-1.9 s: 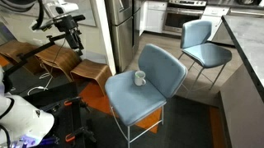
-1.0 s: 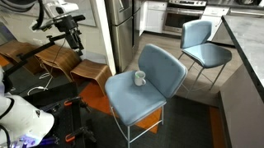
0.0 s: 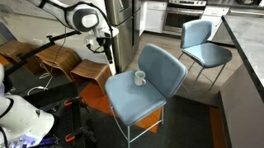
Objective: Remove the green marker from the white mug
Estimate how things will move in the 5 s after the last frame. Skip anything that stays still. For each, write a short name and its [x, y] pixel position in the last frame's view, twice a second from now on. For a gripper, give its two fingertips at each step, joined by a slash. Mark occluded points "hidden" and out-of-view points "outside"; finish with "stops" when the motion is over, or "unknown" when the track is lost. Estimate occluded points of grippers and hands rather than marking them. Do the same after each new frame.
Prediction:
gripper: [112, 63]/[110, 56] [129, 65]/[125, 59] [138, 68]/[132, 63] [141, 73]/[137, 69] [142, 74]/[139, 71] [142, 76]/[139, 72] [142, 77]/[139, 74] [143, 77]/[141, 74] [144, 76]/[142, 73] [144, 77]/[142, 73] [142, 79]/[140, 75]

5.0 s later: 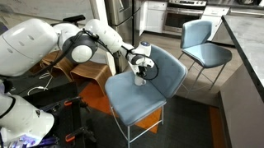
green marker: [139, 79] [139, 79] [138, 79] [139, 77] [140, 75] [141, 73] [139, 80] [134, 85] hidden hidden hidden
gripper: [142, 79]/[140, 75] [141, 78]/[139, 77] [137, 78]/[136, 77] [140, 76]/[138, 75] [141, 74]/[140, 73] [142, 72]/[140, 71] [140, 79]/[139, 78] [134, 85]/[132, 83] [128, 89]/[127, 88] [130, 92]/[128, 91] [133, 95]/[132, 94]

